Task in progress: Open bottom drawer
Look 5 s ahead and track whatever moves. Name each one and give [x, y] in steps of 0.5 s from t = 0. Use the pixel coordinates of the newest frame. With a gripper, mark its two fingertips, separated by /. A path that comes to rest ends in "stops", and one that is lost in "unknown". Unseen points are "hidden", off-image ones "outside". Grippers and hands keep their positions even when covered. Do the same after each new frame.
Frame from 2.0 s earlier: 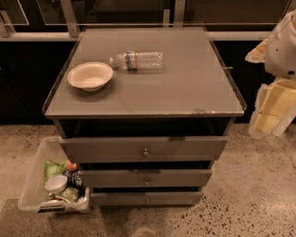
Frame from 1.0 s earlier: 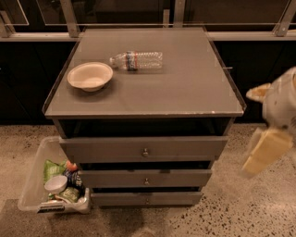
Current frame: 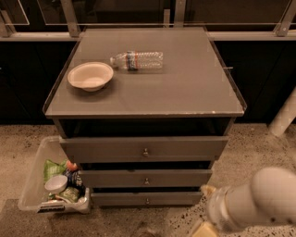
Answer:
robot gripper: [202, 187]/[189, 235] [199, 192]/[185, 235] [195, 196]/[181, 235] [193, 197]/[177, 235] [193, 193]/[173, 233] [193, 189]/[171, 229] [192, 184]/[173, 225] [188, 187]/[172, 227] [186, 189]/[169, 228] [188, 196]/[169, 230] [188, 200]/[168, 231]

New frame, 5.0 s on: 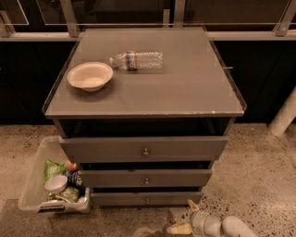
gray drawer with metal knob: [146, 198] [146, 198] [146, 198] [146, 198] [146, 198] [146, 198] [146, 198] [146, 199] [146, 201] [146, 203] [146, 206]
robot gripper: [188, 200]/[168, 231] [189, 199]/[169, 230] [188, 194]/[168, 225] [186, 189]/[166, 216] [187, 187]/[166, 213] [187, 185]/[165, 208] [187, 182]/[165, 203] [187, 184]/[165, 206] [187, 188]/[166, 214] [189, 193]/[168, 220] [190, 199]/[169, 226]

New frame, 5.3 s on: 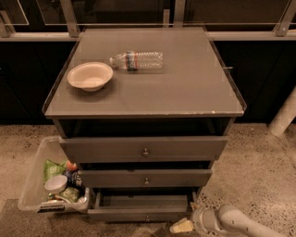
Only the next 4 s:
gray drawer with metal knob: [146, 207] [146, 207] [146, 207] [146, 207] [145, 208] [145, 209] [145, 211] [145, 212] [145, 213]
robot gripper: [191, 203]/[170, 230] [189, 199]/[169, 225] [187, 195]/[167, 220] [186, 193]/[166, 218] [185, 196]/[164, 219] [185, 199]/[163, 221] [187, 202]/[165, 223] [190, 204]/[167, 225] [193, 207]/[170, 228]

